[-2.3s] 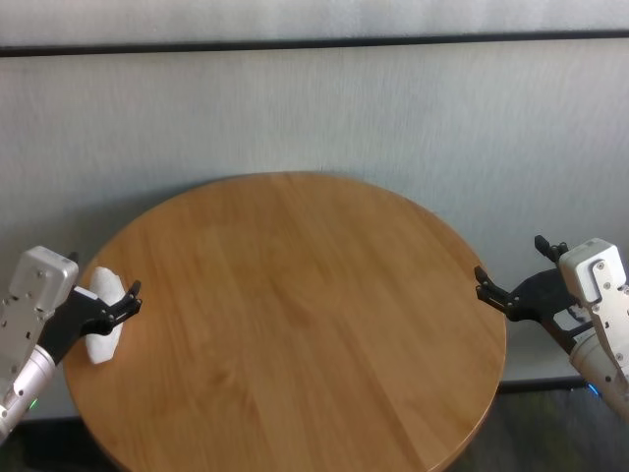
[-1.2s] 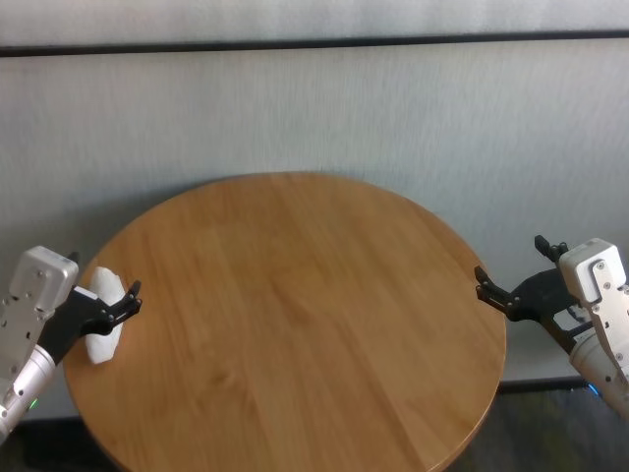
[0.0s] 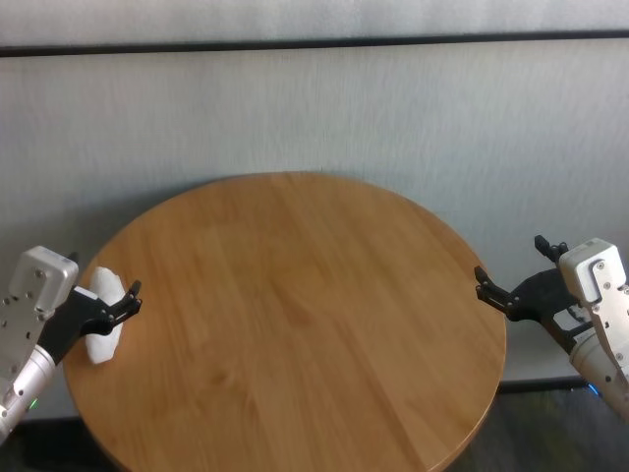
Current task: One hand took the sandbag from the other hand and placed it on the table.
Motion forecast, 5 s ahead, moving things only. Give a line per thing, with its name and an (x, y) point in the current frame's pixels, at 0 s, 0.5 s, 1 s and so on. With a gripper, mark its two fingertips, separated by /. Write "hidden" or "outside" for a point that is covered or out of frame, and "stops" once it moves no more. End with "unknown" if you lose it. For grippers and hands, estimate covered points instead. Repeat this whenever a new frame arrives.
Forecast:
robot's left gripper: (78, 240)/(136, 268) (78, 240)/(136, 268) (74, 241)/(133, 269) (55, 242)/(117, 268) (45, 252)/(109, 269) (54, 275)/(117, 283) (70, 295)/(130, 302) (72, 306)/(132, 315) (68, 302)/(128, 312) (62, 299)/(120, 309) (61, 300)/(119, 309)

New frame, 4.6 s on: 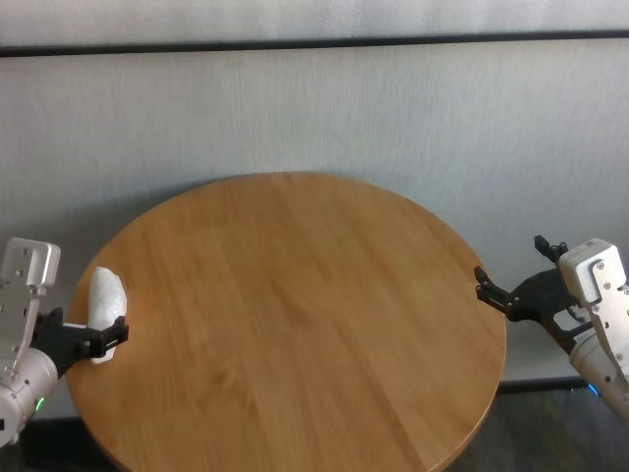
robot's left gripper: (61, 299)/(119, 308) (62, 301)/(120, 309) (66, 301)/(123, 309) (71, 302)/(127, 310) (74, 306)/(129, 314) (76, 308)/(131, 316) (78, 309)/(129, 316) (85, 309)/(122, 315) (91, 310)/(116, 314) stops

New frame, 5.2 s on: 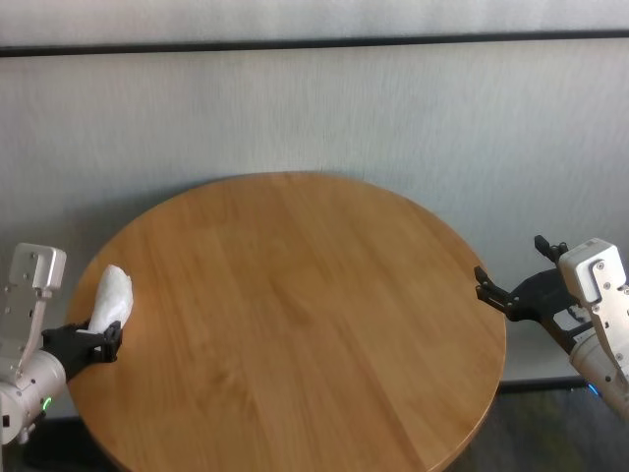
white sandbag: (108, 309) (108, 309) (108, 309) (114, 305) (127, 293) (159, 270) (191, 256) (221, 246) (248, 237) (276, 228) (304, 228)
robot's left gripper: (93, 311)/(112, 313) (93, 311)/(112, 313) (94, 311)/(113, 313) (98, 308)/(117, 311) (112, 294)/(131, 298) (139, 274)/(157, 280) (170, 258)/(188, 266) (202, 251)/(219, 260) (230, 243)/(247, 253) (255, 231)/(273, 242) (282, 227)/(300, 240)

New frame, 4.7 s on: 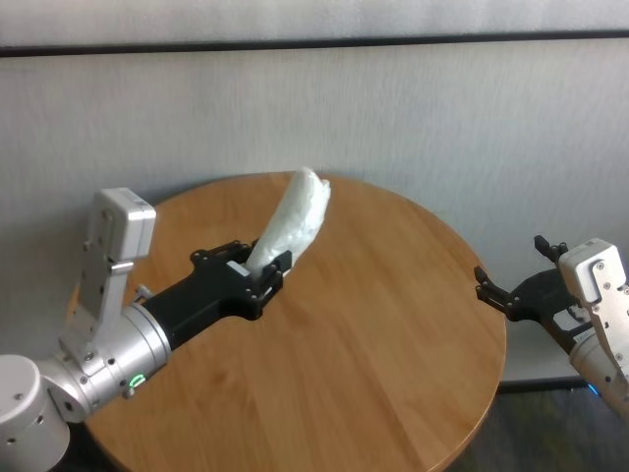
white sandbag: (289, 225) (313, 230) (331, 235) (328, 229) stops
robot's left gripper: (266, 228)/(283, 240) (292, 229)/(310, 242) (310, 233)/(327, 247) (310, 228)/(327, 243) stops
robot's right gripper: (476, 266)/(532, 238) (476, 266)/(532, 238) (476, 266)/(532, 238) (476, 266)/(532, 238) (476, 266)/(532, 238) (476, 266)/(532, 238) (477, 266)/(532, 238) (477, 266)/(532, 238) (476, 262)/(531, 234) (475, 253)/(530, 225) (472, 247)/(526, 220)

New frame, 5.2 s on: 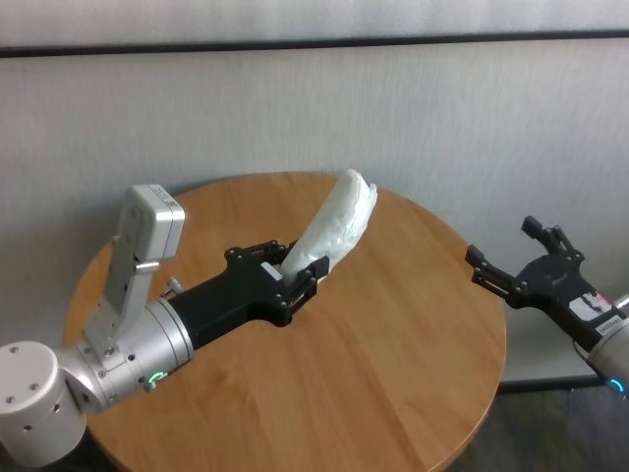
robot's right gripper: (469, 246)/(520, 220) (455, 245)/(499, 228) (443, 243)/(480, 236) (436, 235)/(466, 235) (431, 225)/(453, 231) (417, 215)/(432, 230) (398, 201)/(409, 220) (380, 185)/(390, 207) (363, 179)/(373, 203) (345, 185)/(356, 209) (329, 190)/(344, 214)

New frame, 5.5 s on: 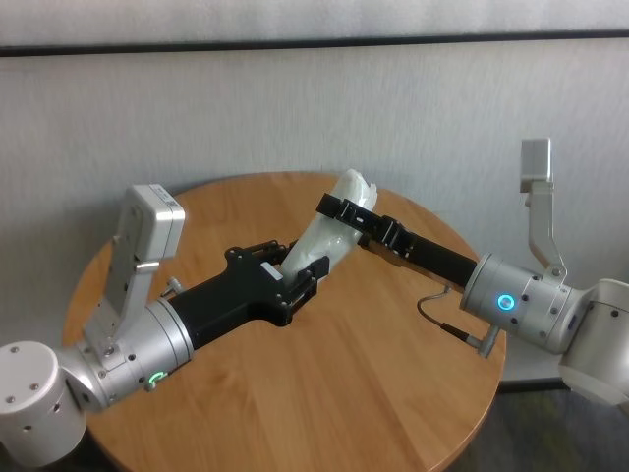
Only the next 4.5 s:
robot's left gripper: (310, 227)/(327, 242) (310, 227)/(327, 242) (310, 227)/(327, 242) (310, 227)/(327, 242) (310, 227)/(327, 242) (310, 227)/(327, 242) (310, 227)/(327, 242) (308, 224)/(331, 244) (301, 217)/(339, 251) (294, 213)/(342, 255)

